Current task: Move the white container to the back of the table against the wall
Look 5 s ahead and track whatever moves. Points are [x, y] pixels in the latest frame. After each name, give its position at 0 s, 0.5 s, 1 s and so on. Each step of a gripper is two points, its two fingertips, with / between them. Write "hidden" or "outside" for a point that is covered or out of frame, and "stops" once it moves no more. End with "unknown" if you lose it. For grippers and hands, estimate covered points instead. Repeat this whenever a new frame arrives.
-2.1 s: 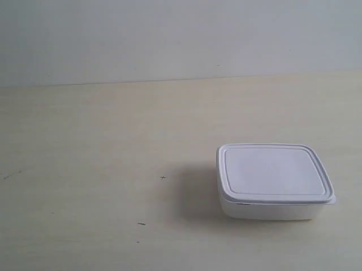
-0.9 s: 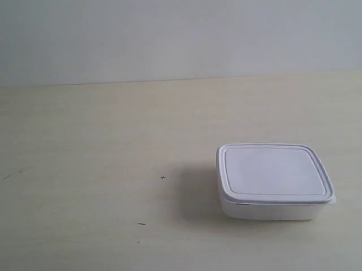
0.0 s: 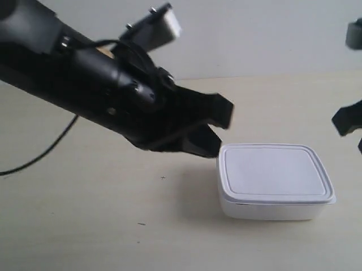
white lidded container: [275, 182] [275, 182] [275, 182] [275, 182] [274, 180] [271, 168] [269, 154] [266, 141] [265, 128] [262, 118] [258, 109]
robot's left gripper: [218, 148]/[218, 148] [273, 239]/[273, 239] [265, 250]/[266, 250] [258, 222]/[258, 222] [261, 217]/[261, 217] [263, 212]/[264, 212] [241, 181]/[241, 182] [247, 170]/[247, 170] [244, 147]/[244, 147] [246, 141]/[247, 141] [239, 120]/[239, 120]
robot's right gripper: outside [341, 242]/[341, 242] [331, 242]/[331, 242] [320, 230]/[320, 230] [319, 216]/[319, 216] [312, 197]/[312, 197] [301, 184]/[301, 184] [292, 166]/[292, 166] [285, 154]/[286, 154] [279, 138]/[279, 138] [271, 125]/[271, 125]

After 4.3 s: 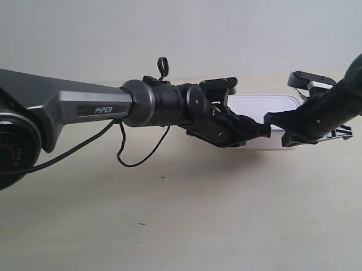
white lidded container: [264, 122] [259, 113] [255, 104] [252, 96] [251, 92] [249, 86] [246, 82] [244, 81] stops
robot's left gripper: [248, 141]/[248, 141] [239, 128]/[239, 128] [238, 115]/[239, 115] [229, 111]/[229, 111] [230, 104]/[231, 104] [230, 105]/[230, 105] [229, 108]/[229, 108] stops
robot's right gripper: [282, 145]/[282, 145] [274, 132]/[274, 132] [267, 116]/[267, 116] [266, 119]/[266, 119] [267, 114]/[267, 114] [260, 101]/[260, 101] [255, 100]/[255, 100] [253, 95]/[254, 96] [250, 95]/[250, 95] stops

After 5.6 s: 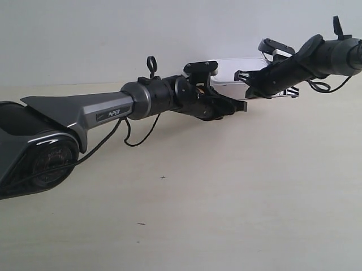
robot's left gripper: [229, 111]/[229, 111] [233, 100]/[234, 100] [233, 82]/[234, 82] [192, 75]/[193, 75] [106, 26]/[107, 26] outside outside outside outside outside outside
robot's right gripper: [247, 96]/[247, 96] [250, 98]/[250, 98] [289, 87]/[289, 87] [327, 42]/[327, 42] outside outside outside stops

